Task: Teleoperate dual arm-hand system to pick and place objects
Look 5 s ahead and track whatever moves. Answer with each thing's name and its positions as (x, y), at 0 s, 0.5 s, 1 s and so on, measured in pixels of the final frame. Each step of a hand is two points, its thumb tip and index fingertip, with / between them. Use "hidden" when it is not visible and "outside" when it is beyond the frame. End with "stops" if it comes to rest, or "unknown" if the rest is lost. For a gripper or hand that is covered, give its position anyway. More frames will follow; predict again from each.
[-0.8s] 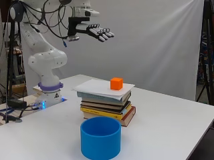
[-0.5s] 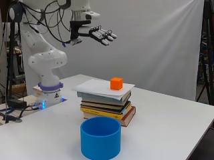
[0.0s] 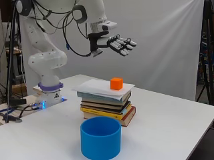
orange cube: (117, 84) (117, 84) (114, 83) (113, 76) (119, 50) hidden hidden hidden hidden hidden (104, 135)
white and black robot hand: (123, 44)/(136, 45) (113, 64)/(125, 63) (113, 73)/(122, 72) (114, 73)/(122, 74) (119, 52)/(132, 53) (115, 71)/(127, 73) (110, 91)/(121, 93) (107, 100)/(117, 103) (110, 72)/(121, 74) (113, 43)/(125, 45) (115, 26)/(127, 28)

